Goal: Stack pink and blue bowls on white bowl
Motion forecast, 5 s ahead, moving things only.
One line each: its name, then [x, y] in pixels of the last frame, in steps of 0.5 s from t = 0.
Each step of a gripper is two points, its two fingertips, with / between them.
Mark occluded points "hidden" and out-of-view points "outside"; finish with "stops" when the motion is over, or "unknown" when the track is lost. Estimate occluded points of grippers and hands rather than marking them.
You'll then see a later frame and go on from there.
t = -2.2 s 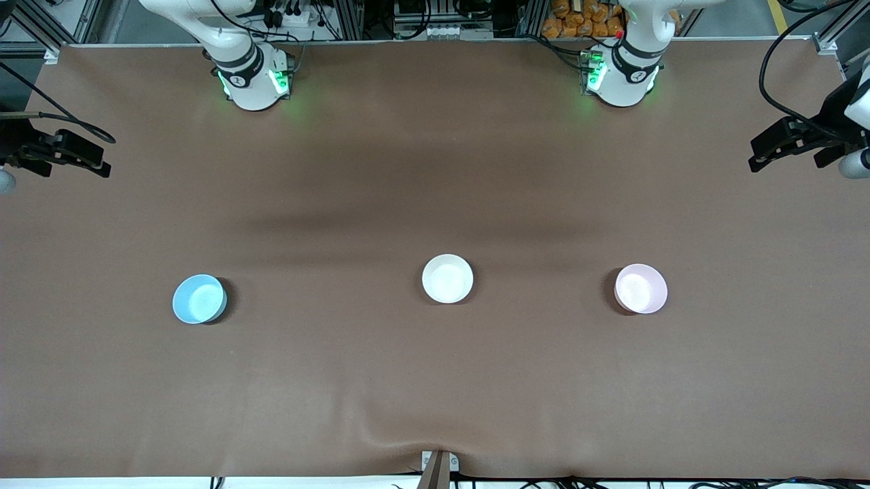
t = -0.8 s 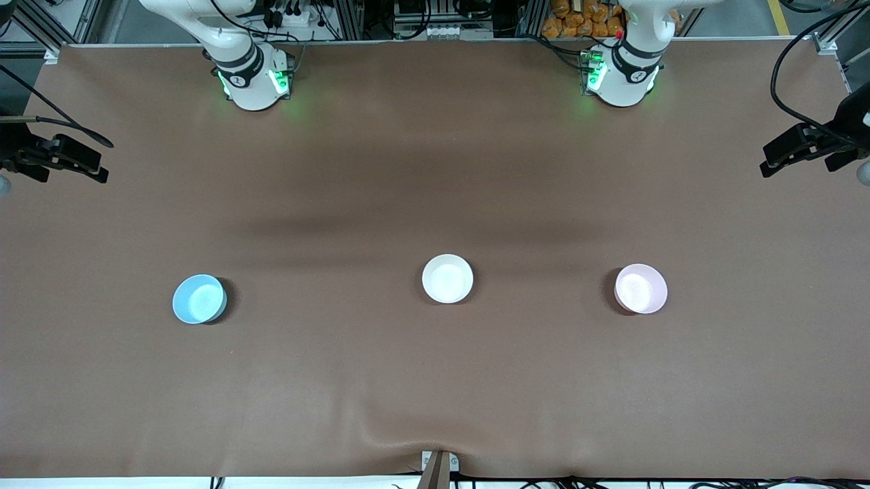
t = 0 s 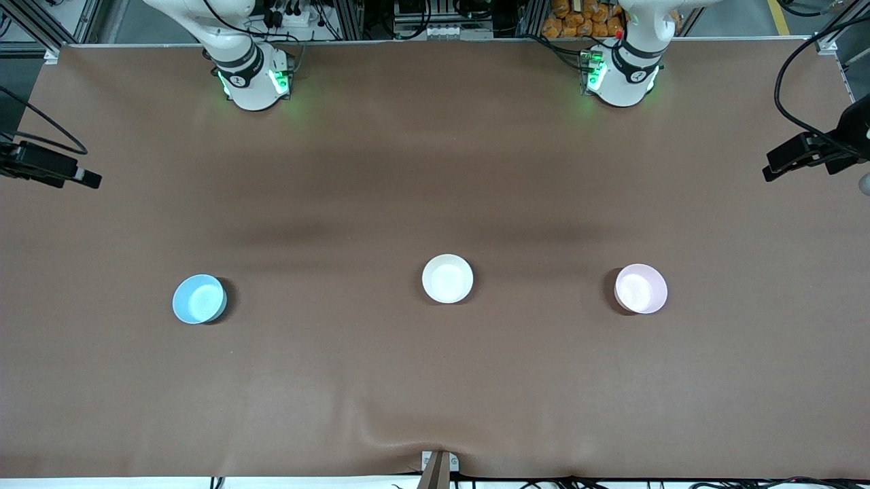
pink bowl: [640, 289] [640, 289] [640, 289] [640, 289] [640, 289] [640, 289] [640, 289] [639, 289] [637, 288] [634, 286] [577, 281]
blue bowl: [200, 299] [200, 299] [200, 299] [200, 299] [200, 299] [200, 299] [200, 299] [200, 299] [199, 298] [197, 296] [179, 297]
robot's left gripper: [767, 177]/[824, 170] [751, 203]/[804, 196] [716, 255]/[763, 249] [690, 279]/[732, 274] [663, 295]/[699, 291] [651, 287]/[681, 284] [651, 287]/[674, 284] [652, 287]/[665, 285] [662, 289]/[663, 289] [663, 284]/[664, 284] [610, 281]/[611, 281]
robot's right gripper: [68, 183]/[101, 183] [83, 194]/[98, 196] [83, 205]/[80, 212] [100, 222]/[109, 231] [128, 254]/[161, 262] [143, 269]/[175, 278] [156, 285]/[187, 294] [162, 286]/[192, 295] [167, 287]/[190, 294] [178, 290]/[179, 291] [169, 291]/[170, 291]

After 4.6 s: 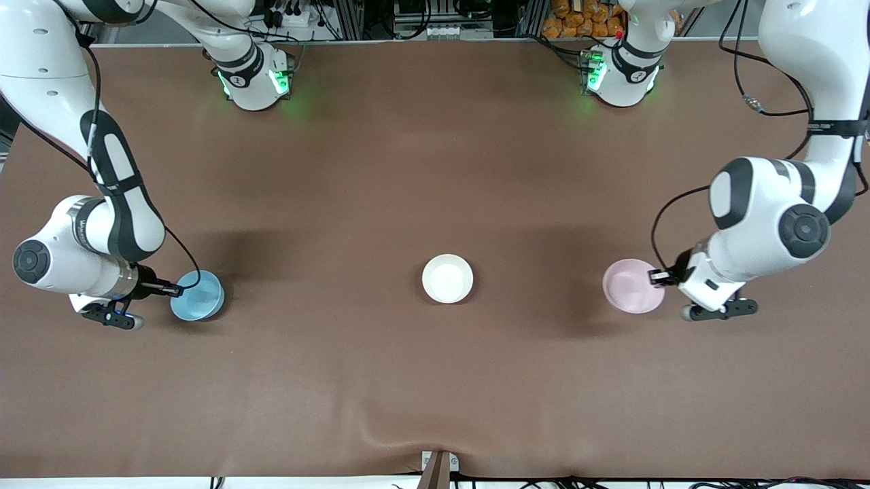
pink bowl: [633, 285] [569, 281] [505, 276] [476, 275] [454, 273] stops
blue bowl: [197, 296] [176, 297] [156, 299] [169, 299] [188, 300] [247, 284] [281, 257] [306, 251] [358, 259] [410, 270] [433, 270]
robot's left gripper: [657, 284]/[658, 284] [603, 281]/[604, 281] [524, 269]/[525, 269] [482, 262]/[483, 262] [472, 264]/[473, 264] [466, 268]/[473, 265] [463, 283]/[494, 270] [589, 286]/[629, 269] [695, 273]/[739, 258] [717, 253]/[764, 237] [743, 217]/[796, 202]
robot's right gripper: [178, 290]/[179, 291] [166, 291]/[167, 291] [134, 291]/[135, 292] [160, 299]/[161, 300] [166, 298]/[167, 298] [224, 285]/[225, 285] [256, 258]/[257, 258] [284, 248]/[285, 248] [338, 252]/[339, 253] [395, 260]/[395, 260] [420, 262]/[421, 262]

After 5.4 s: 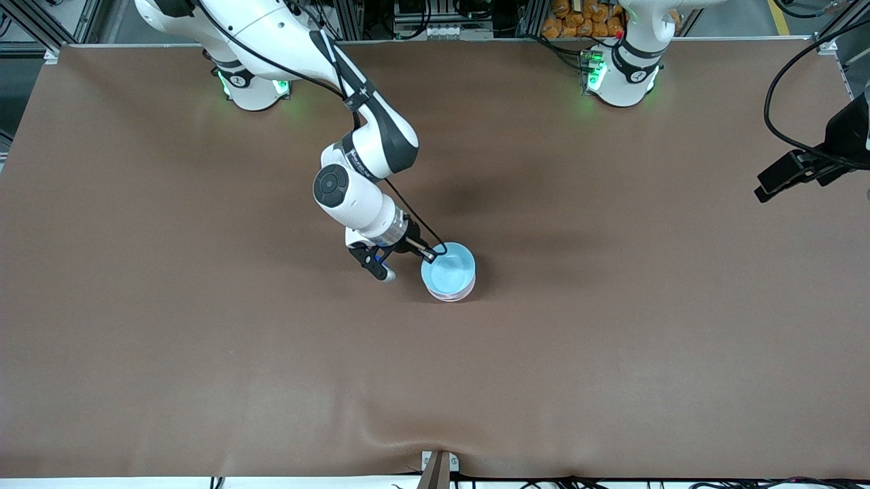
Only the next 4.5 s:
robot's left gripper: [761, 198]/[815, 182] [756, 197]/[810, 182] [755, 197]/[809, 182] [756, 197]/[810, 182] [756, 198]/[810, 183] [741, 200]/[795, 186] [724, 197]/[779, 187] [727, 195]/[784, 189] stops
robot's right gripper: [433, 256]/[433, 257] [431, 257]/[431, 257] [425, 252]/[438, 262] [401, 262]/[425, 283] [323, 261]/[354, 276] [205, 253]/[238, 262] [119, 241]/[150, 245] [82, 214]/[123, 213] [61, 190]/[109, 192] [46, 179]/[96, 182]

